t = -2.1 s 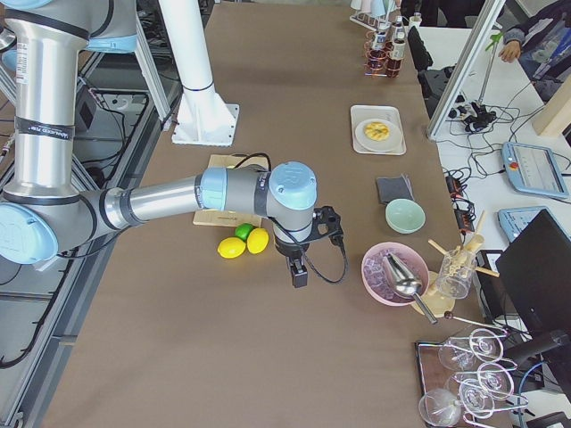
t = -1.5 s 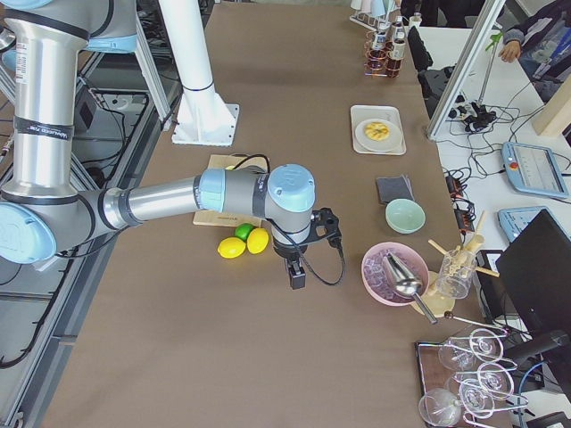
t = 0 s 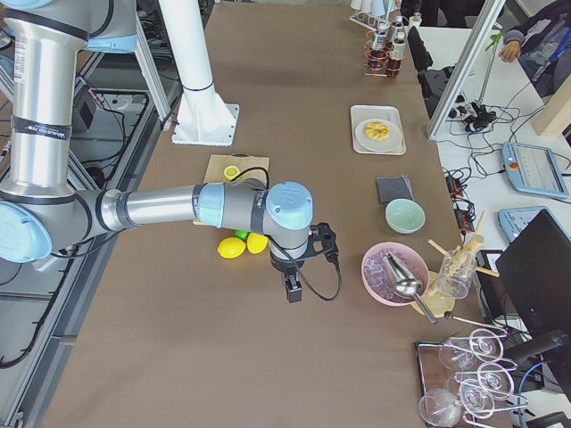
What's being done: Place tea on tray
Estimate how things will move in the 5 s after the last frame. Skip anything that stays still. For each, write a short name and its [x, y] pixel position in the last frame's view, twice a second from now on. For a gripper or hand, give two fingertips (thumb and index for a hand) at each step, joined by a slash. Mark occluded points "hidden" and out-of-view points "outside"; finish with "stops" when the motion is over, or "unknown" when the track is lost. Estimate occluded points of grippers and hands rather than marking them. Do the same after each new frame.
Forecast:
tea bottle with white cap: [377, 51] [377, 51] [377, 51] [377, 51] [377, 51] [377, 51] [377, 51] [377, 51] [377, 48] [378, 44] [380, 40]
robot's left gripper: outside outside outside outside/[323, 0] [348, 2]/[344, 10] [361, 16]/[360, 24] [373, 19]/[372, 29] [379, 24]/[379, 33] [383, 26]/[383, 33] [383, 28]/[383, 32] [386, 24]/[386, 28]

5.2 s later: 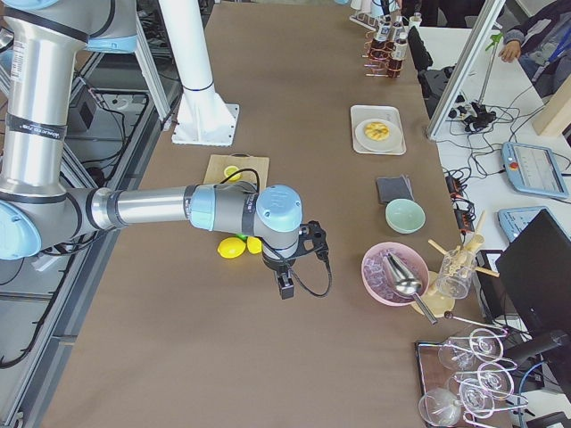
tea bottle with white cap: [380, 38] [370, 41] [360, 44] [349, 49] [334, 67] [319, 85] [306, 101] [301, 104] [298, 106] stops
hand on the right: outside outside outside outside outside outside [557, 27]/[548, 34] [536, 44]/[528, 50] [521, 55]/[515, 61] stops
robot's left gripper: [388, 19]/[388, 22] outside/[392, 0] outside [356, 28]/[357, 32] [331, 62]/[331, 66] [314, 77]/[314, 82] [308, 81]/[307, 85] [303, 83]/[302, 88] [301, 84]/[300, 89] stops

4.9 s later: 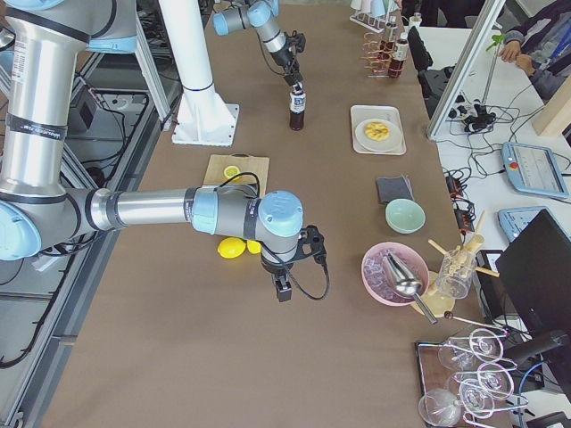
tea bottle with white cap: [297, 108] [297, 108] [297, 108] [297, 108] [297, 108] [297, 108] [297, 108] [298, 107] [301, 105] [304, 104] [319, 101]
robot's left gripper: [300, 82]/[298, 91] [303, 72]/[301, 81] [318, 43]/[315, 51] [326, 18]/[322, 26] [328, 7]/[322, 16] [326, 7]/[321, 16] [321, 5]/[315, 13] [316, 5]/[310, 13] stops
robot's right gripper: [272, 263]/[281, 294] [289, 239]/[297, 269] [314, 175]/[319, 202] [311, 114]/[312, 138] [290, 85]/[287, 103] [282, 70]/[280, 84] [295, 76]/[294, 88] [299, 81]/[299, 93] [298, 85]/[298, 93] [301, 87]/[301, 91] [321, 72]/[321, 77]

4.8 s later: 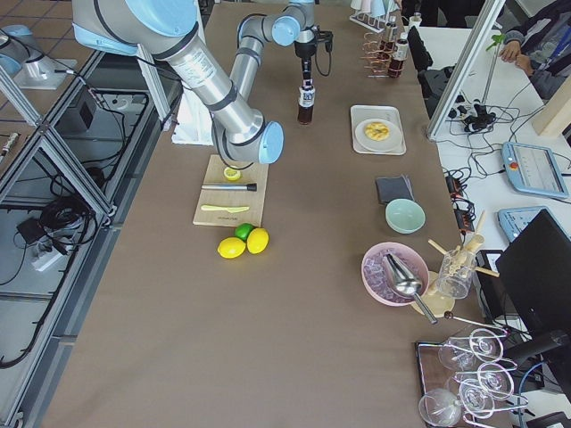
tea bottle with white cap: [306, 103] [334, 100] [362, 97] [375, 96] stops
robot's left gripper: [317, 5]/[311, 12] outside/[305, 8] outside/[302, 2] outside/[300, 1] outside/[300, 1] outside/[299, 1] outside/[292, 2] outside/[289, 2] [292, 1]/[287, 5] [298, 1]/[295, 7] outside
robot's right gripper: [308, 81]/[308, 86] [339, 66]/[339, 70] [370, 69]/[370, 73] [380, 76]/[380, 81] [380, 73]/[380, 81] [368, 56]/[369, 69] [344, 75]/[347, 91] [335, 117]/[342, 134] [336, 172]/[348, 193] [323, 231]/[338, 258] [302, 277]/[316, 309]

